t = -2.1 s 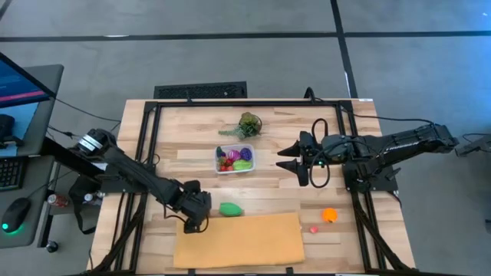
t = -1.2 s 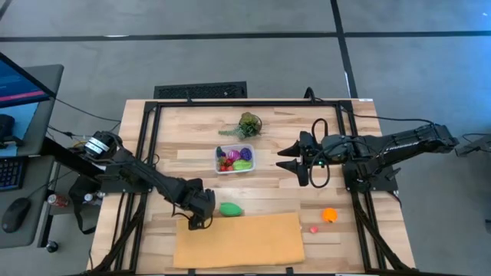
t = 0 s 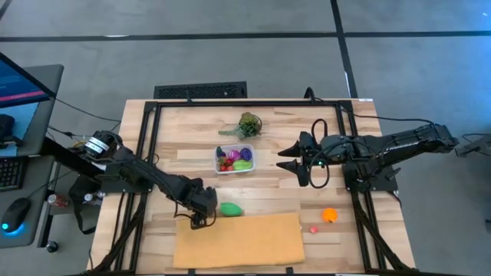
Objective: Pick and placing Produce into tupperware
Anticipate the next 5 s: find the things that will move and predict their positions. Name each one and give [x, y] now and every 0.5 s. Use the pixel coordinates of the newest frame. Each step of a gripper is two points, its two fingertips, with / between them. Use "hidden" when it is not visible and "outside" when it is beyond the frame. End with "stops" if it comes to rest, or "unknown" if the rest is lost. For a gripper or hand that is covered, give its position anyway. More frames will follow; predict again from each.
robot's left gripper: [204, 203]/[205, 215] [211, 196]/[212, 208] [224, 171]/[225, 183] [231, 151]/[233, 162] [232, 158]/[232, 169] [231, 156]/[232, 169] [232, 152]/[233, 168] [245, 162]/[244, 177] [247, 168]/[246, 182] [242, 171]/[240, 187] [239, 170]/[237, 186]
robot's right gripper: [277, 164]/[278, 154] [277, 164]/[278, 155] [277, 164]/[278, 155] [277, 164]/[278, 155] [277, 164]/[279, 155] [277, 164]/[279, 155] [277, 164]/[279, 155] [276, 164]/[278, 156] [294, 197]/[294, 194] [324, 211]/[326, 208] [331, 216]/[335, 212]

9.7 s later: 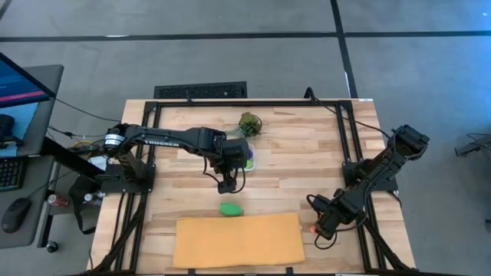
toy orange: hidden hidden [319, 211] [311, 202] [301, 192] [288, 182] [279, 171] [269, 163] [257, 159] [246, 156] [241, 149]
robot's left gripper: [232, 171]/[234, 187] [232, 171]/[234, 187] [232, 171]/[234, 187] [232, 170]/[234, 187] [233, 165]/[234, 182] [221, 139]/[225, 158] [188, 133]/[196, 150] [185, 147]/[192, 160] [187, 151]/[194, 162] stops
robot's right gripper: [327, 223]/[332, 214] [327, 223]/[331, 214] [320, 217]/[326, 209] [311, 205]/[316, 198] [297, 199]/[301, 191] [285, 189]/[288, 180] [276, 176]/[278, 167] [265, 169]/[268, 161] [250, 163]/[254, 156] [241, 162]/[245, 156] [237, 153]/[242, 147]

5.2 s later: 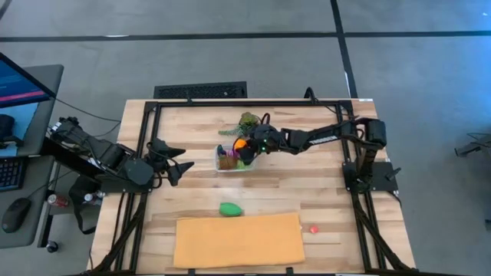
robot's left gripper: [186, 151]/[194, 163] [186, 150]/[194, 162] [186, 150]/[194, 162] [186, 150]/[194, 162] [186, 151]/[194, 162] [185, 150]/[193, 162] [185, 151]/[194, 163] [190, 157]/[200, 170] [197, 167]/[205, 181] [213, 182]/[215, 199] [225, 198]/[223, 215]
robot's right gripper: [237, 151]/[242, 145] [237, 153]/[242, 148] [237, 153]/[242, 147] [237, 154]/[242, 148] [236, 156]/[242, 150] [235, 156]/[242, 148] [240, 151]/[246, 142] [265, 163]/[268, 150] [296, 188]/[299, 175] [311, 199]/[316, 185] [321, 205]/[327, 192]

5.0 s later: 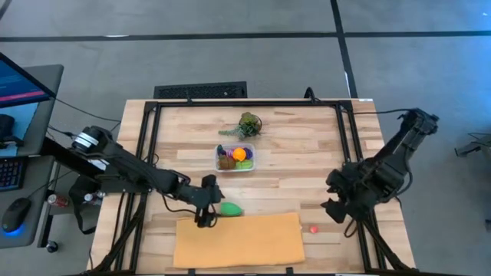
robot's left gripper: [225, 198]/[223, 215] [228, 201]/[226, 218] [230, 197]/[228, 214] [230, 199]/[227, 216] [232, 198]/[229, 215] [232, 199]/[229, 216] [235, 204]/[232, 220] [233, 201]/[231, 217] [232, 198]/[230, 215] stops
robot's right gripper: [321, 205]/[327, 192] [328, 209]/[334, 196] [329, 207]/[335, 194] [329, 205]/[336, 192] [330, 204]/[336, 191] [329, 202]/[336, 189] [329, 202]/[336, 189] [330, 201]/[337, 187] stops

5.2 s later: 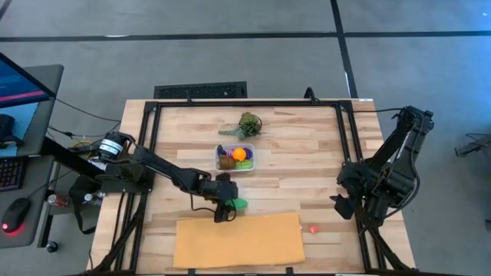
green toy fruit: [236, 203] [245, 192] [244, 181] [241, 157] [232, 154] [226, 150] [225, 150] [227, 150] stops
robot's left gripper: [236, 198]/[236, 210] [245, 186]/[244, 198] [243, 174]/[243, 186] [237, 160]/[237, 171] [224, 149]/[225, 160] [219, 143]/[220, 154] [218, 143]/[219, 155] [223, 143]/[223, 154] stops

